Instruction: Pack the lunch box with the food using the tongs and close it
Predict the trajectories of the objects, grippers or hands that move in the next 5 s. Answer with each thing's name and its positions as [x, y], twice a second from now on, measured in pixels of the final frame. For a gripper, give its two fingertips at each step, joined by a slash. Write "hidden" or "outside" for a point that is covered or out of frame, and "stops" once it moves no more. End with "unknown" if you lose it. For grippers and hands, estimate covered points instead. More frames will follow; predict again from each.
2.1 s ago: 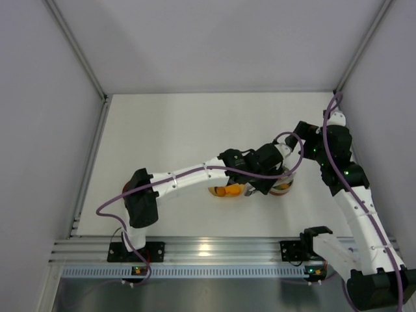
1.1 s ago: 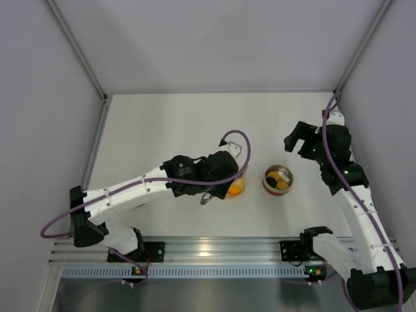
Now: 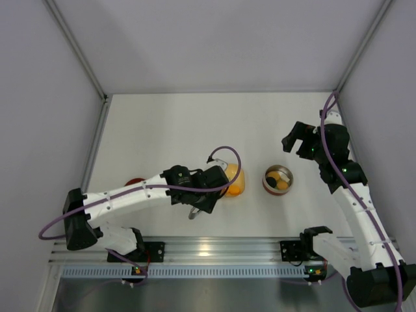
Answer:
metal tongs: [207, 198] [208, 198] [208, 198] [208, 197] [222, 188] [245, 178] [264, 181] [267, 184] [267, 183] [259, 179] [225, 180]
round orange food piece: hidden hidden hidden [220, 190] hidden [263, 166] [275, 174] [279, 176] [280, 179] [281, 182] [281, 182]
left gripper: [200, 197]/[209, 203] [201, 197]/[210, 202] [202, 197]/[210, 201] [204, 196]/[209, 200] [216, 188]/[221, 193] [238, 179]/[243, 184] [257, 181]/[261, 187] [260, 183]/[264, 189] [260, 182]/[264, 189] [252, 178]/[257, 186] [217, 180]/[225, 187]

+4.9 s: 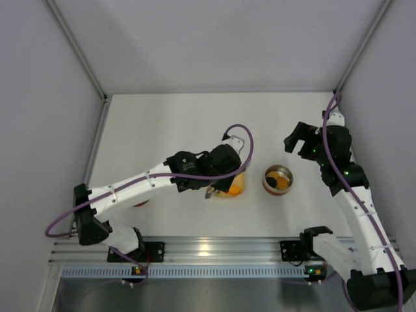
metal tongs: [228, 179] [209, 191] [206, 195] [207, 196] [210, 194] [229, 184] [253, 176] [260, 178] [262, 178] [241, 176] [218, 184]
dark brown food piece: [217, 189] hidden hidden hidden hidden hidden [269, 166] [275, 171] stops
left gripper: [219, 179]/[228, 185] [202, 190]/[211, 196] [199, 194]/[208, 200] [201, 195]/[209, 201] [205, 194]/[212, 199] [223, 184]/[228, 189] [247, 176]/[251, 182] [253, 178]/[258, 184] [254, 177]/[260, 185] [234, 176]/[242, 183] [211, 183]/[220, 190]

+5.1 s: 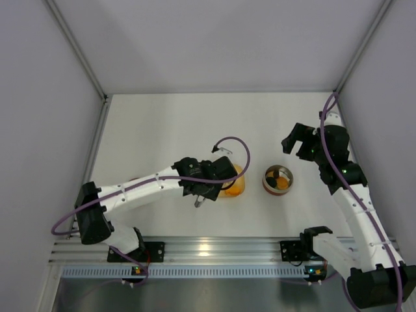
metal tongs: [212, 187] [212, 188] [213, 189] [215, 191] [215, 193] [214, 192] [213, 193] [215, 191] [221, 181] [239, 180] [259, 186]
left gripper: [205, 186]/[214, 192] [205, 186]/[214, 193] [206, 188]/[215, 194] [207, 190]/[216, 197] [208, 193]/[217, 199] [207, 192]/[216, 198] [207, 192]/[215, 198] [208, 191]/[216, 196] [215, 181]/[222, 186] [232, 180]/[239, 186] [253, 185]/[258, 193]

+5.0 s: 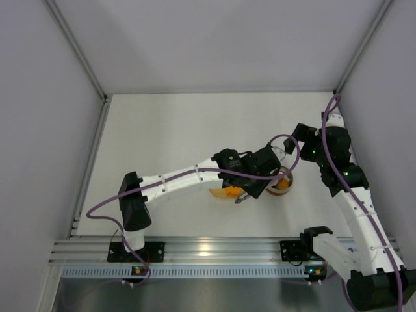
metal tongs: [259, 187] [263, 187] [264, 185] [256, 182] [234, 185] [222, 194] [221, 196] [220, 197] [222, 191] [226, 183] [251, 175]
orange fish-shaped food piece: [232, 190] [232, 190] [232, 190] [232, 190] [232, 190] [232, 190] [232, 189] [233, 187] [234, 182] [238, 174] [263, 168]
left gripper: [253, 185]/[258, 193] [256, 186]/[262, 194] [257, 184]/[263, 193] [248, 181]/[254, 190] [226, 185]/[233, 193] [215, 193]/[222, 201] [214, 195]/[220, 202] [214, 196]/[218, 202] [215, 191]/[220, 197] [219, 183]/[224, 189] [244, 176]/[248, 182]

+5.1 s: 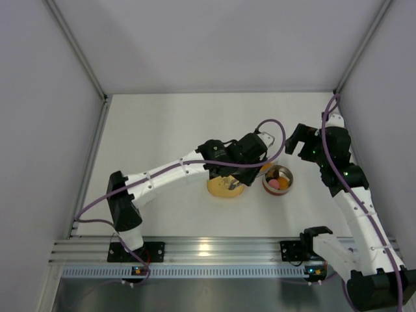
metal tongs: [254, 174] [265, 179] [267, 177] [267, 177] [267, 177] [267, 177] [267, 177] [266, 181] [266, 183] [237, 160] [195, 141]
orange fish-shaped food piece: [266, 167] [278, 173] [280, 172] [281, 172] [282, 173] stops
left gripper: [248, 175]/[252, 181] [259, 179]/[263, 185] [261, 177]/[265, 184] [261, 177]/[265, 184] [261, 177]/[266, 184] [261, 176]/[266, 185] [261, 176]/[266, 185] [259, 179]/[264, 188] [259, 181]/[263, 190] [230, 161]/[237, 166] [189, 145]/[198, 146]

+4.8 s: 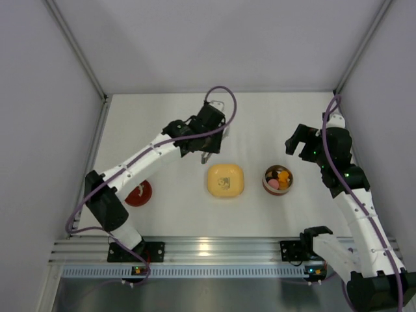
metal tongs: [214, 142] [174, 143] [180, 155] stops
round red lid: [137, 192] [137, 192] [137, 192] [137, 192] [137, 192] [137, 192] [137, 192] [137, 192] [139, 190] [149, 178] [203, 150]
left gripper: [207, 144]/[215, 147] [169, 147]/[179, 147] [174, 160]/[187, 158] [172, 161]/[190, 158] [167, 155]/[185, 150] [145, 182]/[159, 176] [139, 191]/[151, 186] [137, 194]/[146, 189] [139, 192]/[144, 189] [148, 180]/[153, 177] [202, 152]/[207, 148]

